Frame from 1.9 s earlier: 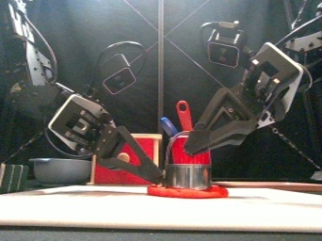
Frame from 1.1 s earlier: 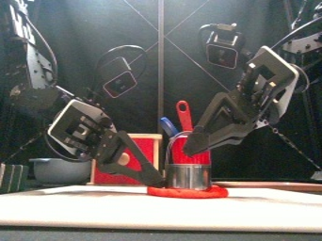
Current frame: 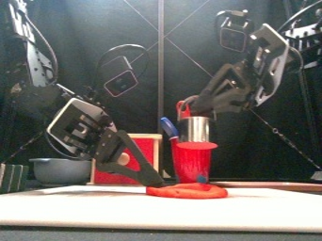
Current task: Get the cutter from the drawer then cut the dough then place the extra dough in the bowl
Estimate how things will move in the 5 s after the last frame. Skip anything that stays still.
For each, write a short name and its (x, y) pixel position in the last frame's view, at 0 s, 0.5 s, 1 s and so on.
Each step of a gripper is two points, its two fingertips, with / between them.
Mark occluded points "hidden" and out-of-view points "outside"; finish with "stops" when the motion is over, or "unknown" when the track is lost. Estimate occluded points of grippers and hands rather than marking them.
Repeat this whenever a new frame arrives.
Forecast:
round metal cutter with handle: (197, 126) (234, 162) (245, 171) stops
red dough: (187, 191) (185, 191) (185, 191) (185, 191) (185, 191) (185, 191) (186, 191) (153, 164) (112, 130) (81, 115) (67, 132)
robot's left gripper: (157, 160)/(153, 158) (162, 132)/(155, 125) (169, 134)/(165, 127) (184, 142)/(180, 142) (188, 152)/(185, 154) (186, 160)/(185, 162) (187, 166)/(186, 167) (155, 140)/(153, 137) (107, 99)/(104, 93) (75, 99)/(75, 94) (66, 115)/(66, 109)
robot's right gripper: (199, 101)/(200, 108) (231, 137)/(231, 141) (239, 142)/(236, 151) (240, 136)/(234, 147) (246, 124)/(237, 137) (246, 124)/(237, 137) (246, 125)/(238, 138) (246, 127)/(238, 139) (247, 130)/(239, 142) (247, 134)/(239, 146) (241, 130)/(234, 142)

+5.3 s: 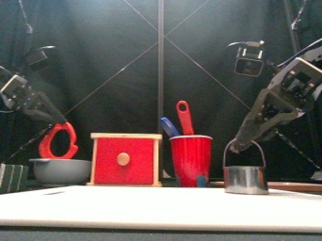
red dough: (59, 142) (60, 145) (61, 148) (60, 148) (63, 146) (64, 147) (64, 148) (64, 149) (65, 149) stops
robot's left gripper: (65, 116)/(64, 112) (68, 123)/(62, 123) (70, 119)/(61, 126) (70, 121)/(59, 130) (72, 118)/(60, 127) (72, 121)/(59, 131) (72, 122)/(58, 132) (72, 122)/(58, 133) (75, 118)/(60, 132) (73, 121)/(57, 135) (73, 121)/(57, 135)

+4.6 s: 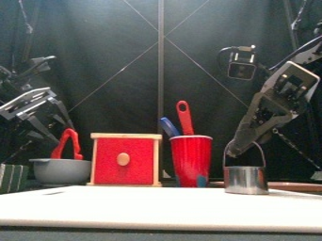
robot's left gripper: (74, 121)/(58, 135) (73, 121)/(57, 135) (73, 121)/(57, 135) (74, 118)/(58, 132) (74, 115)/(57, 132) (75, 114)/(58, 130) (72, 118)/(55, 133) stops

